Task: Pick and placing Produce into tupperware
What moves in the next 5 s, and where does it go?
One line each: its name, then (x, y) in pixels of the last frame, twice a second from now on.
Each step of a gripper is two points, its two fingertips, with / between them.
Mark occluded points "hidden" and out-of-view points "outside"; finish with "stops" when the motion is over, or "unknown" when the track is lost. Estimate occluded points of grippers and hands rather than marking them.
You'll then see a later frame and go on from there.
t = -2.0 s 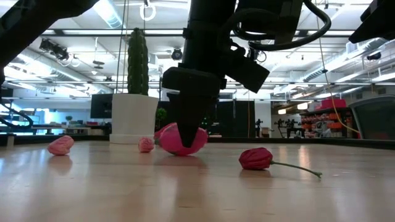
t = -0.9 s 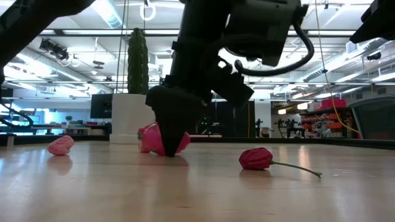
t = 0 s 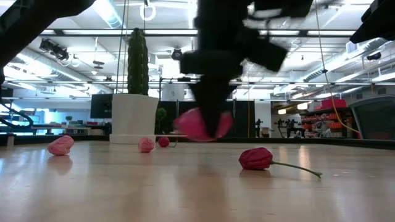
pink dragon fruit: (202, 125) (317, 89) hidden hidden hidden hidden hidden hidden hidden hidden hidden
robot's left gripper: (220, 132)/(216, 141) (337, 87)/(357, 82) outside outside outside outside outside outside outside outside outside
robot's right gripper: (363, 29)/(352, 41) (337, 26)/(333, 33) (322, 31)/(323, 33) (319, 32)/(322, 35) (319, 33)/(322, 35) (324, 39)/(325, 42) (362, 63)/(361, 64) outside outside outside outside

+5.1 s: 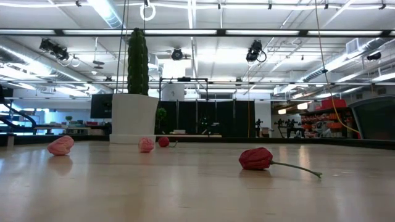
red pepper with stem: (164, 142) (164, 142) (164, 142) (164, 142) (164, 142) (164, 142) (164, 142) (164, 142) (164, 142) (164, 142) (175, 134)
robot's left gripper: outside outside outside outside outside (170, 71)/(172, 73) (161, 125)/(159, 130) (162, 131)/(162, 134) (165, 135)/(165, 138) (161, 145)/(161, 149) (165, 146)/(166, 147)
robot's right gripper: outside outside (348, 79)/(347, 80) (297, 60)/(294, 66) (285, 58)/(279, 66) (272, 57)/(267, 65) (276, 63)/(271, 69) (276, 63)/(271, 69) (277, 63)/(272, 70) (280, 67)/(274, 72) (279, 66)/(274, 72)

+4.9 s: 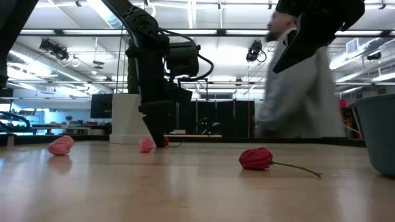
red pepper with stem: (164, 142) (219, 102) hidden hidden hidden hidden hidden hidden hidden hidden hidden
robot's left gripper: (162, 147)/(162, 148) (216, 108)/(217, 108) (313, 18)/(315, 16) (368, 28)/(373, 25) outside outside (312, 32)/(330, 13) outside outside (144, 5)/(144, 5) (136, 25)/(137, 25)
robot's right gripper: (279, 66)/(274, 72) (279, 66)/(274, 72) (279, 66)/(274, 72) (278, 65)/(273, 71) (278, 65)/(273, 71) (278, 65)/(273, 71) (276, 63)/(272, 69) (284, 42)/(275, 59) outside outside/(327, 51) outside/(324, 83)

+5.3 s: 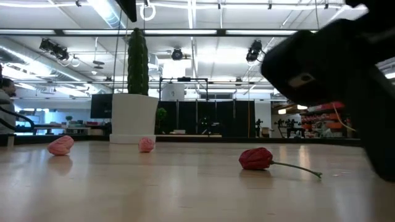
red pepper with stem: (258, 159) (258, 159) (258, 159) (258, 159) (258, 159) (258, 159) (258, 159) (258, 159) (258, 159) (258, 159) (314, 155)
robot's left gripper: (135, 22)/(136, 22) (135, 22)/(136, 22) (136, 22)/(136, 22) (135, 22)/(136, 22) (135, 22)/(136, 22) (135, 22)/(136, 22) (135, 22)/(136, 22) (134, 23)/(137, 22) (123, 3)/outside outside outside
robot's right gripper: outside/(382, 170) outside/(391, 210) outside (341, 10)/(317, 26) outside outside outside (301, 72)/(292, 75) (270, 62)/(261, 73) (278, 94)/(266, 107) (263, 159)/(251, 159)

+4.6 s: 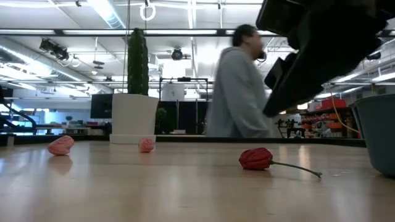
red pepper with stem: (258, 159) (328, 154) (362, 154) stops
wrinkled pink pepper: (146, 145) (146, 145) (146, 145) (146, 145) (146, 145) (146, 145) (146, 145) (146, 145) (146, 145) (145, 145) (210, 121)
robot's left gripper: outside outside outside outside outside (118, 17)/(123, 13) (131, 80)/(138, 85) (132, 130)/(131, 140) (144, 139)/(143, 150) (146, 142)/(146, 147) (177, 146)/(177, 146)
robot's right gripper: (279, 98)/(266, 112) (260, 154)/(249, 155) (287, 113)/(279, 112) (347, 101)/(333, 105) (391, 114)/(364, 118) (385, 112)/(357, 114) (382, 70)/(360, 79) outside/(383, 36) outside/(391, 34) outside/(387, 35) (381, 13)/(362, 30)

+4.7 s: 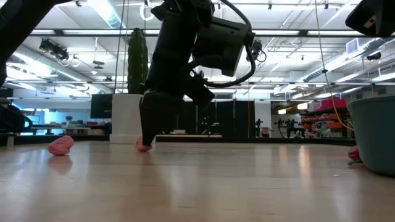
wrinkled pink pepper: (144, 144) (255, 106) (365, 67) (369, 97) hidden hidden hidden hidden hidden hidden hidden
robot's left gripper: (147, 145)/(147, 146) (242, 118)/(242, 118) (369, 56)/(372, 55) (365, 87)/(387, 81) (201, 54)/(205, 52) (77, 46)/(79, 45) outside outside outside outside outside
robot's right gripper: outside/(386, 35) (356, 9)/(344, 22) (339, 2)/(333, 13) (339, 4)/(333, 15) (339, 4)/(334, 15) (345, 14)/(339, 23) (348, 24)/(341, 32) (347, 23)/(341, 32) stops

